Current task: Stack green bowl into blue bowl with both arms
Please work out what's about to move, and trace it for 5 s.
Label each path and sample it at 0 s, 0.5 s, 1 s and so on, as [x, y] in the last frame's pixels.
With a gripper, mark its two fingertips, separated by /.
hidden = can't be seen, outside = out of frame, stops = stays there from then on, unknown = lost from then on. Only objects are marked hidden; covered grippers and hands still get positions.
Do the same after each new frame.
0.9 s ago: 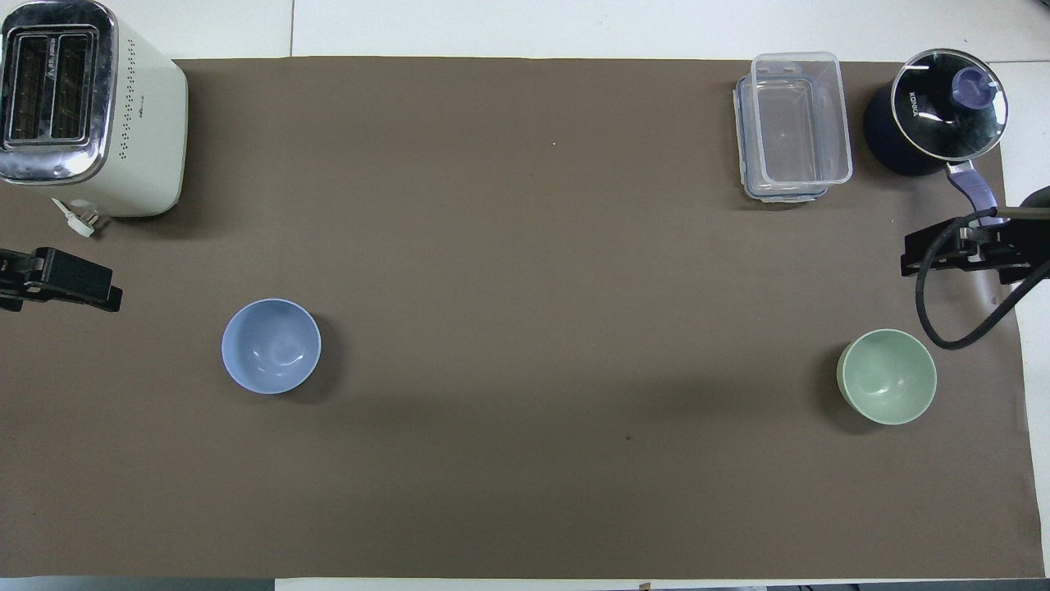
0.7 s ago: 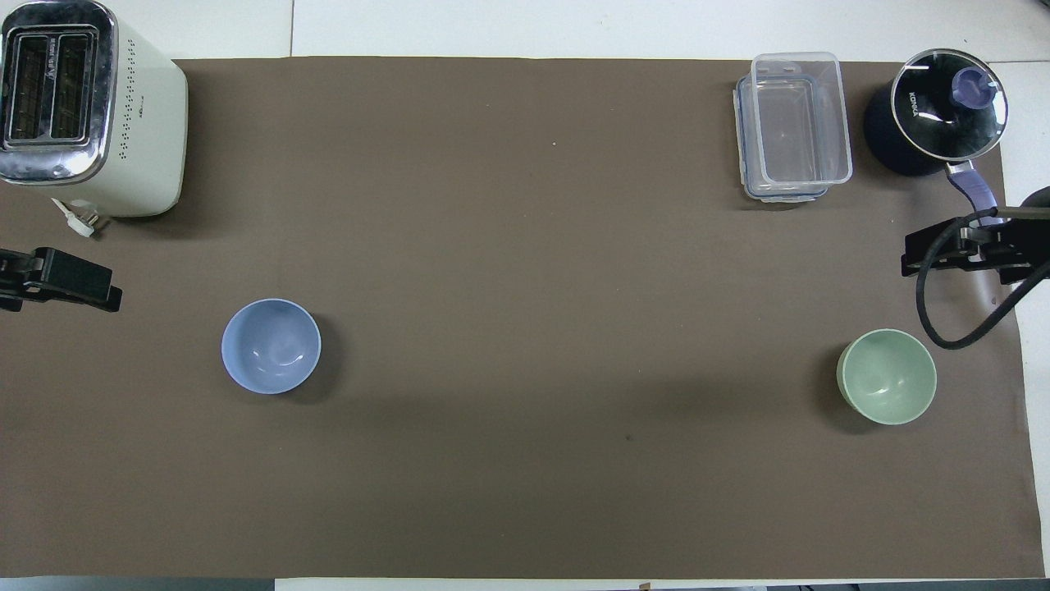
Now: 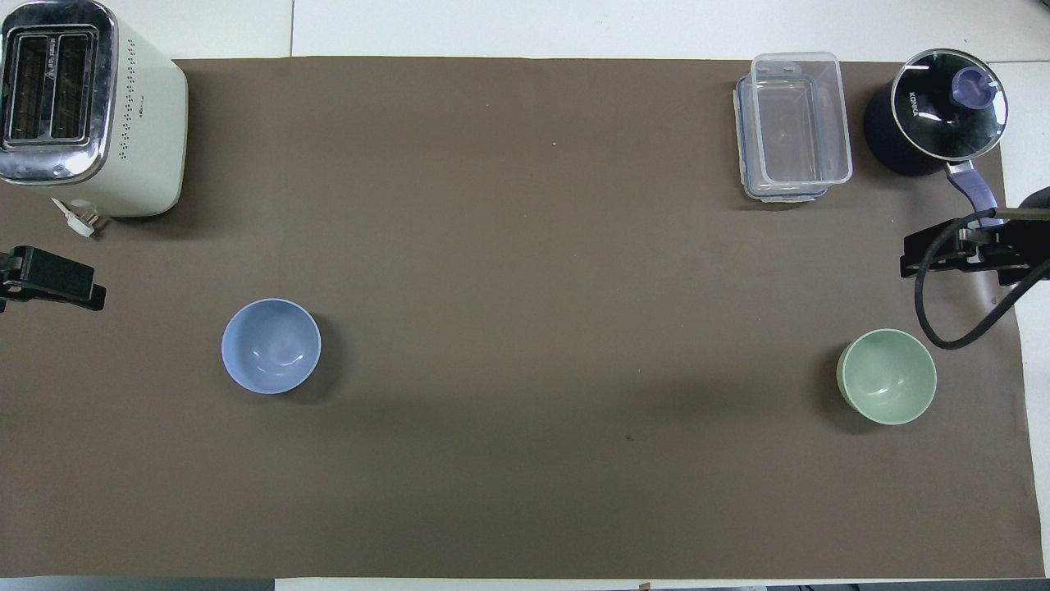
blue bowl: [271, 346] [271, 346] [271, 346] [271, 346] [271, 346] [276, 346] [294, 298] [479, 318] [553, 345] stops
green bowl: [888, 376] [888, 376] [888, 376] [888, 376] [888, 376] [884, 376] [886, 378] [905, 348] [861, 315] [759, 315] [640, 335]
robot's left gripper: [91, 296]/outside [124, 281]/[38, 285] [210, 309]/[141, 311] [255, 344]/[199, 343] [257, 344]/[216, 343] [240, 342]/[229, 342] [225, 305]/[222, 305] [437, 317]/[435, 318] [515, 354]/[513, 355] [519, 345]/[500, 349] [400, 299]/[332, 314]
robot's right gripper: [1001, 273]/[908, 266] [1035, 305]/[950, 302] [1010, 356]/[936, 359] [989, 364]/[923, 367] [964, 369]/[903, 374] [938, 374]/[916, 376] [931, 375]/[928, 375] [962, 345]/[959, 345] [917, 310]/[914, 311] [817, 310]/[814, 310] [699, 329]/[696, 330]

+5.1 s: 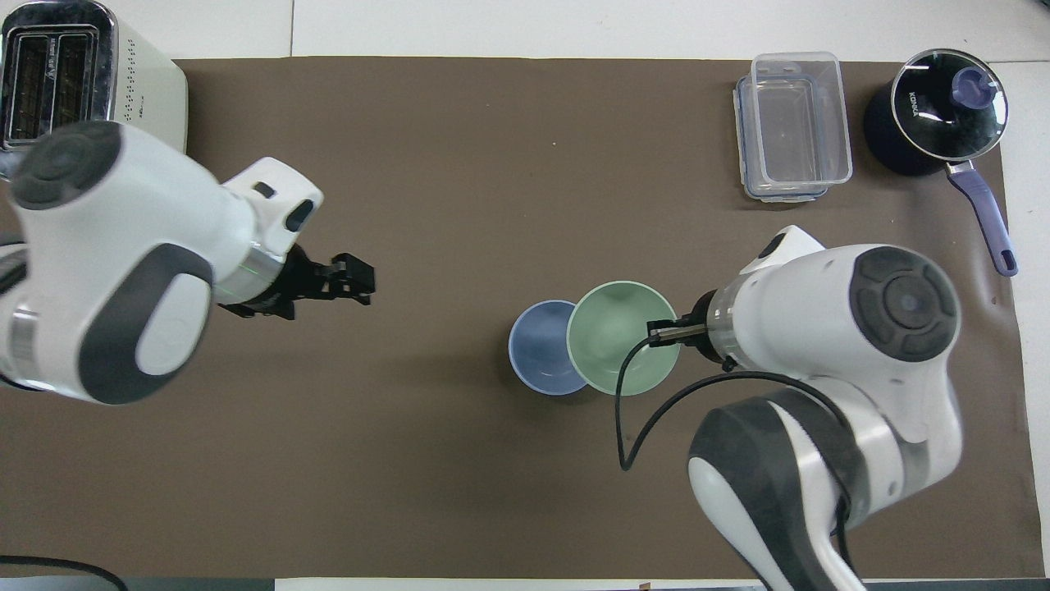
green bowl: [623, 338] [576, 337] [566, 344] [562, 349] stops
robot's left gripper: [364, 293]/[295, 308] [155, 287]/[77, 295] [128, 280]/[38, 282] [125, 285]/[34, 287] [122, 289]/[30, 291] stops
robot's right gripper: [679, 331]/[677, 332] [625, 321]/[622, 322] [608, 339]/[606, 339] [610, 342]/[607, 343] [626, 336]/[591, 342] [733, 316]/[667, 320] [882, 299]/[809, 298] [968, 266]/[883, 262] [999, 259]/[906, 256] stops

